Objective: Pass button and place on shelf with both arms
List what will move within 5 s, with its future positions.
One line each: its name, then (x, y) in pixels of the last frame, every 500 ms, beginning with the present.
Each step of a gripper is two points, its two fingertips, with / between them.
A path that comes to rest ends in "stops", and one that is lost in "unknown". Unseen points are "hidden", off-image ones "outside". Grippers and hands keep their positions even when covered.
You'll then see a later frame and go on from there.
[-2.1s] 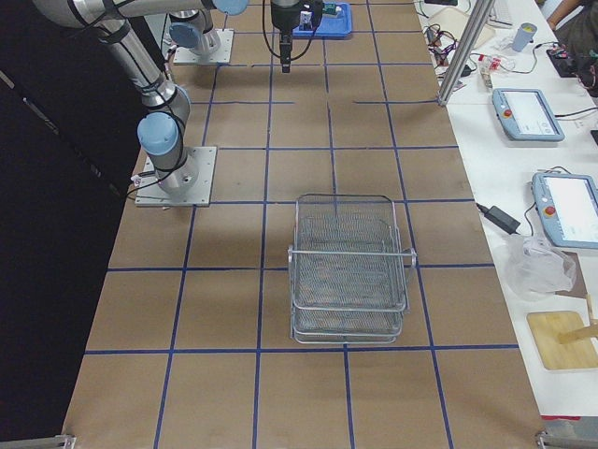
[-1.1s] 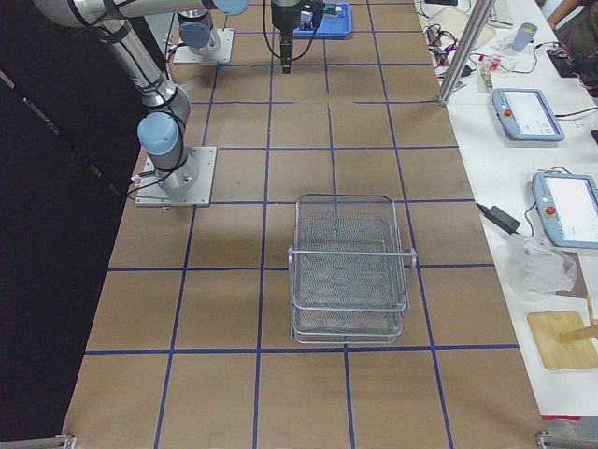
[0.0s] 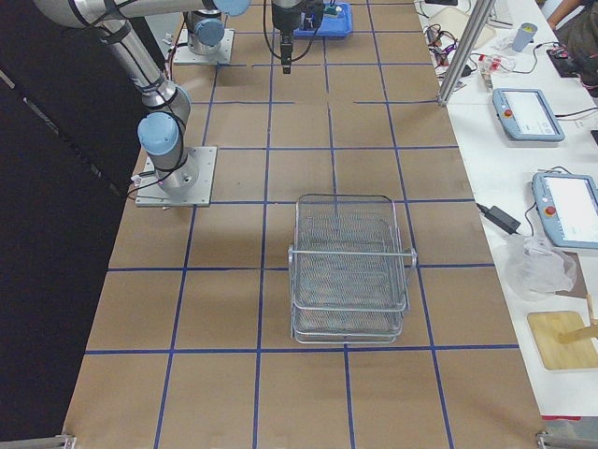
robot's left gripper: (303, 14)/(305, 24) (299, 20)/(301, 30) (299, 23)/(301, 30) (301, 25)/(301, 28) (313, 16)/(310, 18) (325, 20)/(320, 21) (335, 27)/(328, 27) (328, 34)/(320, 34) (332, 41)/(324, 42) (334, 49)/(325, 50) (335, 55)/(325, 57)
robot's right gripper: (288, 54)/(287, 73) (288, 55)/(287, 74) (289, 59)/(287, 77) (289, 62)/(287, 81) (291, 64)/(287, 83) (298, 68)/(288, 87) (308, 50)/(292, 71) (326, 40)/(303, 58) (336, 41)/(309, 55) (345, 45)/(318, 55) (355, 48)/(326, 55)

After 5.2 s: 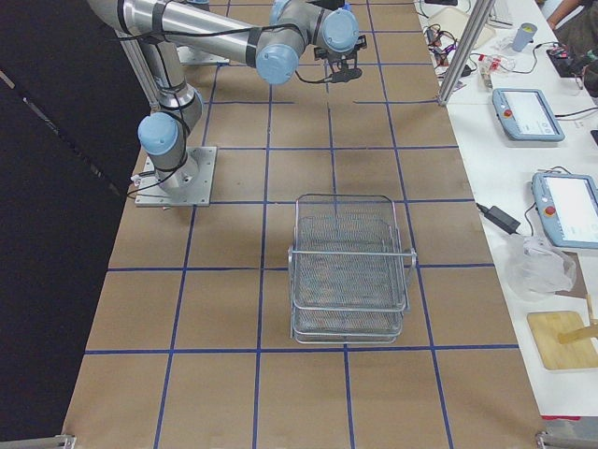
robot's right gripper: (354, 49)/(326, 55) (352, 50)/(323, 55) (348, 47)/(321, 53) (347, 47)/(320, 52) (346, 47)/(318, 52) (345, 47)/(317, 52) (341, 50)/(314, 54) (339, 49)/(312, 53) (339, 50)/(312, 54) (336, 53)/(310, 56) (332, 53)/(313, 56)

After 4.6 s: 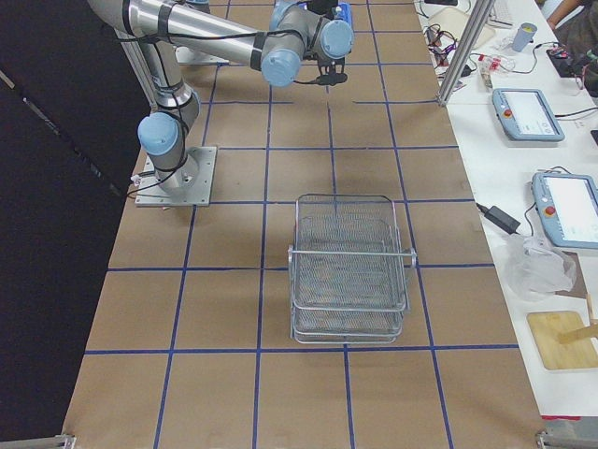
red push button: hidden hidden hidden hidden hidden hidden hidden (325, 135) (336, 175) (343, 203) (344, 214)
robot's left gripper: (329, 55)/(320, 57) (329, 55)/(320, 56) (328, 55)/(319, 56) (330, 54)/(319, 56) (337, 45)/(312, 49) (330, 24)/(309, 28) outside outside outside stops
robot's right gripper: (336, 53)/(310, 56) (331, 53)/(314, 55) (328, 53)/(317, 54) (328, 52)/(318, 53) (329, 54)/(319, 56) (331, 68)/(321, 72) (329, 102)/(322, 109) (331, 143)/(329, 152) (341, 182)/(341, 191) (345, 203)/(344, 213) (347, 210)/(347, 220)

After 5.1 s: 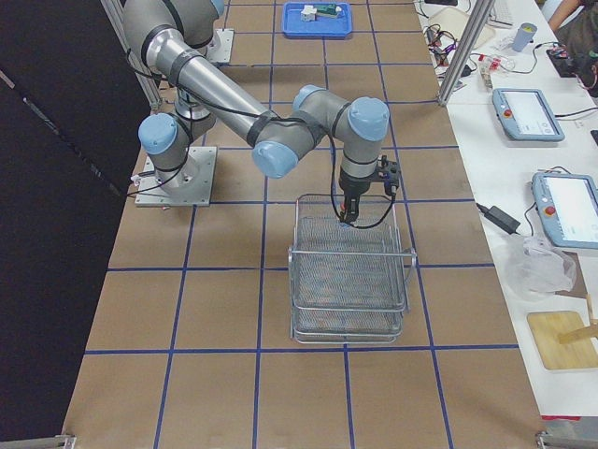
robot's right gripper: (347, 211)/(347, 222) (347, 204)/(347, 228) (348, 202)/(348, 227) (348, 208)/(348, 222) (348, 201)/(348, 226) (347, 202)/(347, 227) (342, 210)/(342, 220) (340, 201)/(340, 228) (344, 202)/(344, 228) (340, 210)/(340, 222) (331, 204)/(331, 230)

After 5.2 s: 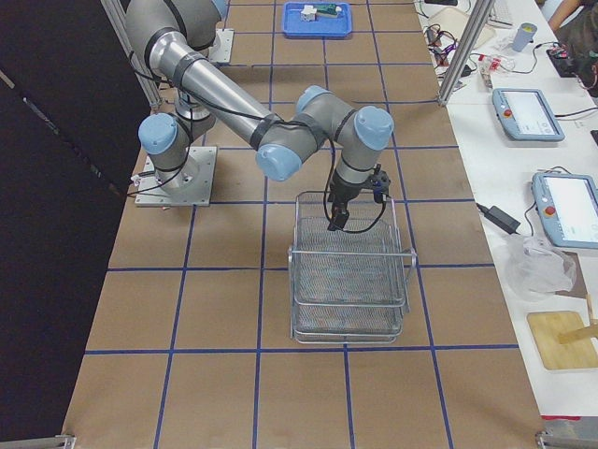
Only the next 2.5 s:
robot's right gripper: (331, 203)/(332, 229) (339, 164)/(340, 189) (322, 103)/(322, 123) (303, 74)/(301, 95) (311, 63)/(310, 83) (315, 65)/(314, 84)

